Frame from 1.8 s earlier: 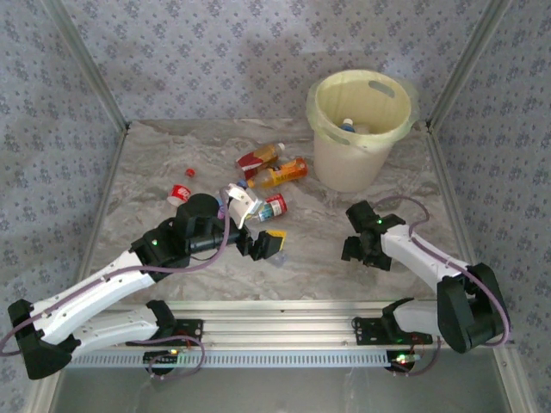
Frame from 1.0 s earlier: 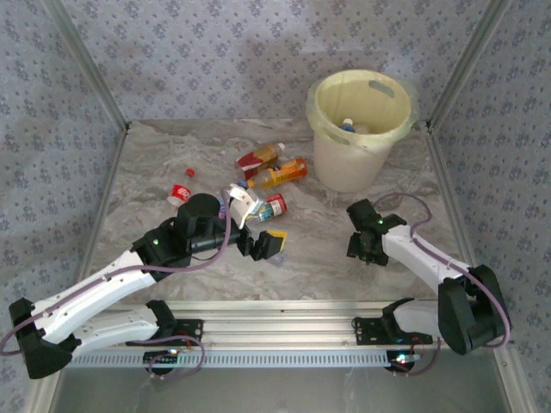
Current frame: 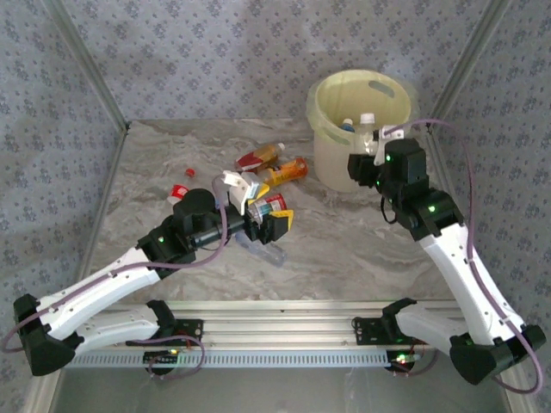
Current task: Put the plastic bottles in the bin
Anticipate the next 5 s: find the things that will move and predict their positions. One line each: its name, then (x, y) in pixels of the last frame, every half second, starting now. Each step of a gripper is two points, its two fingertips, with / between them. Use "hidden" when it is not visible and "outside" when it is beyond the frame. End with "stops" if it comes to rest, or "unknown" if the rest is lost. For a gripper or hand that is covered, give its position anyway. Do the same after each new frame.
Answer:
clear bottle with white cap: (366, 154) (363, 139) (361, 123) (358, 108) hidden hidden hidden hidden (354, 118) stops
robot's left gripper: (269, 189)/(292, 212) (272, 174)/(295, 194) (270, 172)/(294, 188) (267, 174)/(291, 187) (259, 176)/(284, 190) (249, 191)/(275, 211) (232, 213)/(257, 236) (220, 219)/(245, 244) (215, 222)/(240, 247) stops
robot's right gripper: (356, 157)/(375, 157) (353, 103)/(372, 102) (354, 91)/(373, 91) (348, 110)/(368, 111) (349, 106)/(374, 106) (346, 114)/(372, 113) (299, 182)/(322, 170) (270, 234)/(291, 214) (261, 256)/(278, 235) (258, 259)/(274, 239) (261, 260)/(273, 243)

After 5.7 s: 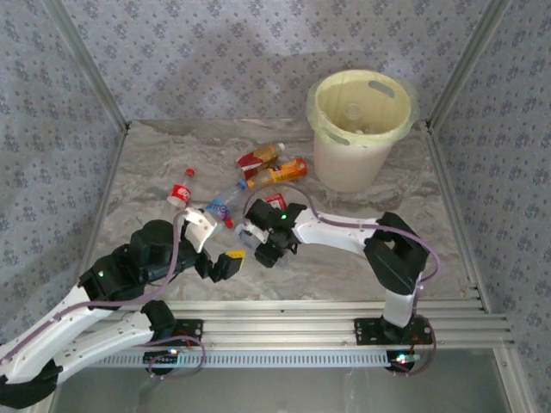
bluish clear bottle with white cap: (260, 246) (277, 225) (290, 183) (318, 126) (354, 82) (364, 92) (362, 109) (357, 126) stops
robot's left gripper: (221, 226)/(244, 252) (238, 217)/(259, 240) (257, 203)/(278, 220) (270, 184)/(290, 193) (272, 180)/(293, 184) (266, 182)/(290, 186) (263, 181)/(287, 191) (257, 194)/(282, 213) (239, 201)/(266, 224) (232, 200)/(258, 220) (238, 205)/(259, 225)
robot's right gripper: (266, 258)/(277, 245) (278, 239)/(291, 228) (291, 203)/(305, 195) (310, 145)/(326, 140) (344, 95)/(361, 94) (355, 104)/(372, 105) (357, 114)/(381, 116) (357, 108)/(385, 110) (338, 144)/(365, 144) (325, 197)/(350, 197) (325, 207)/(349, 206)

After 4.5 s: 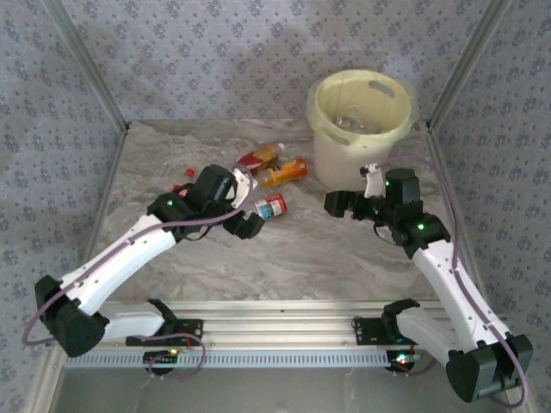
red-capped bottle with red and teal label: (259, 212) (259, 212) (262, 213) (266, 216) (270, 218) (286, 215) (303, 215) (306, 216) (313, 206) (332, 168) (349, 126)
robot's left gripper: (232, 200)/(258, 220) (238, 205)/(259, 225) (245, 204)/(264, 223) (250, 210)/(265, 225) (259, 217)/(271, 227) (273, 218)/(286, 222) (293, 221)/(305, 223) (295, 221)/(307, 224) (291, 213)/(310, 220) (286, 187)/(303, 205) (277, 153)/(296, 176)
robot's right gripper: (325, 198)/(350, 197) (325, 207)/(349, 206) (322, 213)/(346, 211) (322, 216)/(345, 214) (321, 216)/(344, 218) (318, 204)/(336, 215) (301, 197)/(318, 209) (303, 193)/(313, 201) (309, 192)/(320, 197) (330, 157)/(346, 157) (337, 109)/(358, 108)

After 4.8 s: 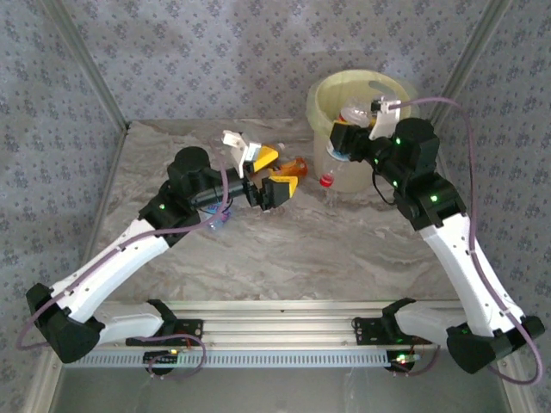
red-capped bottle with red and teal label: (343, 141) (360, 100) (363, 96) (366, 97) (368, 100) stops
robot's left gripper: (278, 156)/(296, 179) (268, 146)/(289, 169) (255, 149)/(280, 172) (239, 163)/(266, 185) (238, 170)/(265, 190) (242, 171)/(268, 191) (238, 177)/(264, 202) (229, 182)/(255, 209) (222, 182)/(250, 211) (223, 190)/(250, 218) (227, 193)/(252, 222)
robot's right gripper: (336, 123)/(356, 122) (353, 82)/(376, 81) (354, 57)/(379, 57) (358, 83)/(381, 79) (354, 94)/(384, 85) (345, 94)/(379, 88) (332, 131)/(359, 138) (307, 171)/(328, 190) (290, 171)/(304, 194) (278, 162)/(287, 185) (281, 161)/(286, 185)

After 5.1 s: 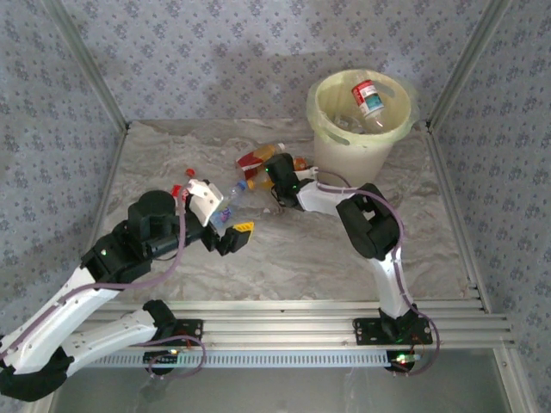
orange bottle: (280, 173) (280, 173) (280, 172) (283, 176) (286, 196) (294, 193) (310, 184) (334, 139) (364, 71) (355, 77) (355, 97)
robot's left gripper: (227, 193)/(252, 223) (224, 194)/(248, 224) (224, 195)/(248, 225) (225, 195)/(249, 225) (230, 196)/(253, 227) (230, 196)/(253, 227) (244, 191)/(267, 218) (260, 181)/(282, 204) (268, 166)/(290, 185) (269, 164)/(293, 185) (264, 175)/(289, 199)
robot's right gripper: (282, 160)/(286, 184) (287, 160)/(289, 182) (288, 164)/(288, 179) (290, 167)/(291, 181) (289, 183)/(293, 196) (293, 179)/(303, 190) (301, 173)/(320, 174) (322, 133)/(347, 129) (351, 67)/(378, 63) (345, 71)/(368, 67) (348, 92)/(368, 89)

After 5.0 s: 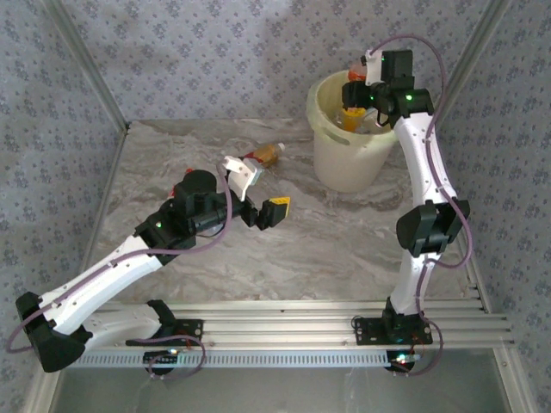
orange bottle: (355, 97) (337, 99) (339, 120) stops
blue-capped bottle with blue label: (226, 207) (226, 207) (226, 207) (226, 207) (226, 207) (226, 207) (226, 206) (226, 206) (242, 193) (270, 191) (281, 189)
robot's left gripper: (264, 175)/(289, 199) (264, 173)/(288, 198) (259, 176)/(285, 199) (228, 179)/(257, 198) (215, 192)/(244, 204) (207, 201)/(234, 210) (208, 209)/(234, 218) (212, 212)/(232, 218) (230, 203)/(246, 209) (262, 200)/(276, 206) (274, 200)/(287, 206)
robot's right gripper: (348, 92)/(368, 90) (335, 101)/(360, 98) (339, 93)/(368, 92) (318, 130)/(349, 126) (297, 189)/(321, 183) (288, 206)/(310, 199) (286, 210)/(308, 204) (285, 209)/(307, 205) (287, 193)/(308, 197) (284, 170)/(300, 181) (277, 172)/(289, 181)

